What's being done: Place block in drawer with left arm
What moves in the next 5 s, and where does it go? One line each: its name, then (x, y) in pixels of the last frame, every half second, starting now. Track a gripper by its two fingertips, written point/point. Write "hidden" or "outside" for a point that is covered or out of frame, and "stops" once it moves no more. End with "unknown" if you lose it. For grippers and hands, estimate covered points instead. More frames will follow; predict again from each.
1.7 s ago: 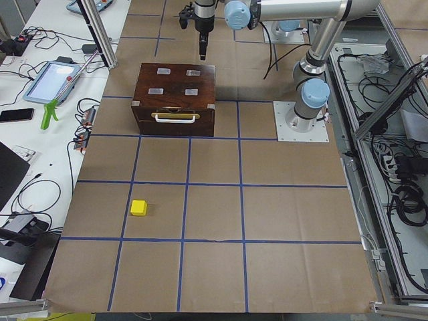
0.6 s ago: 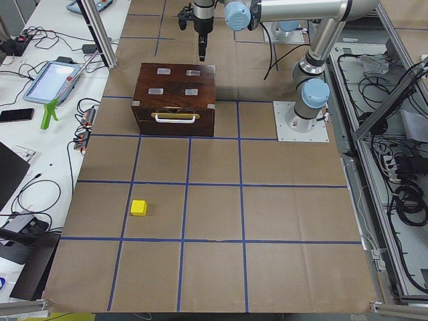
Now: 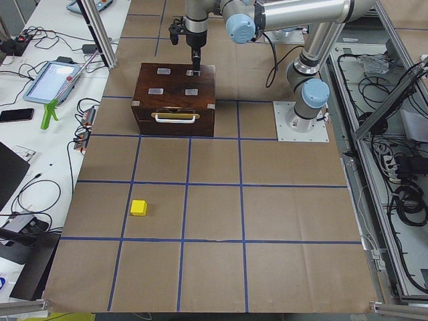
robot's left gripper: (196, 75)/(196, 61) (191, 96)/(190, 79) (188, 115)/(187, 96) (186, 123)/(185, 103) (187, 128)/(187, 108) (186, 133)/(187, 114) (183, 135)/(184, 116) (180, 138)/(181, 119) (178, 140)/(179, 122) (178, 142)/(179, 123) (176, 145)/(178, 126)

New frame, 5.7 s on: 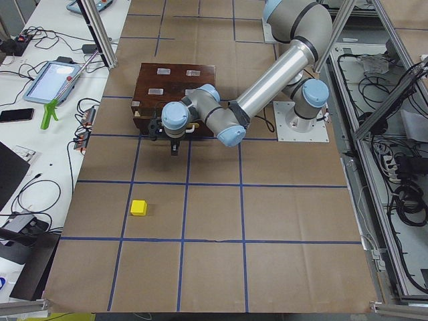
wooden drawer with white handle: (173, 120) (172, 124) (172, 126) stops
robot's left gripper: (175, 150)/(177, 130) (172, 157)/(173, 137) (172, 162)/(173, 141) (171, 167)/(172, 147) (168, 167)/(169, 146) (163, 175)/(165, 154) (148, 191)/(151, 169) (133, 206)/(139, 183) (133, 213)/(138, 191) (138, 217)/(143, 196) (140, 216)/(143, 200)

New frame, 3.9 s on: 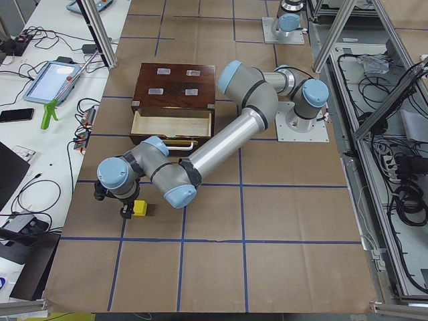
yellow block: (138, 208) (138, 208) (137, 208) (137, 207) (143, 193) (150, 178) (165, 148) (177, 127) (180, 125) (184, 122) (186, 123)
robot's left gripper: (132, 212)/(138, 190) (138, 216)/(142, 195) (140, 217)/(143, 199) (136, 214)/(139, 202) (137, 206)/(140, 193) (150, 185)/(152, 171) (168, 153)/(169, 141) (181, 126)/(180, 114) (185, 121)/(185, 110) (187, 127)/(186, 116) (187, 128)/(186, 117)

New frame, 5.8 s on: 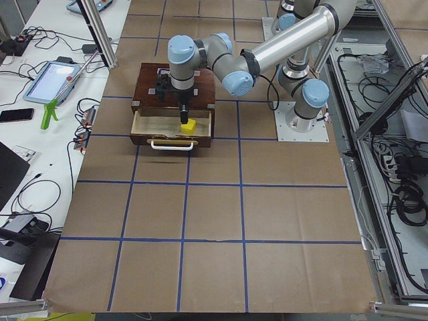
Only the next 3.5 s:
robot's left gripper: (185, 123)/(184, 106) (188, 101)/(186, 85) (199, 74)/(197, 59) (204, 63)/(204, 49) (205, 59)/(206, 46) stops

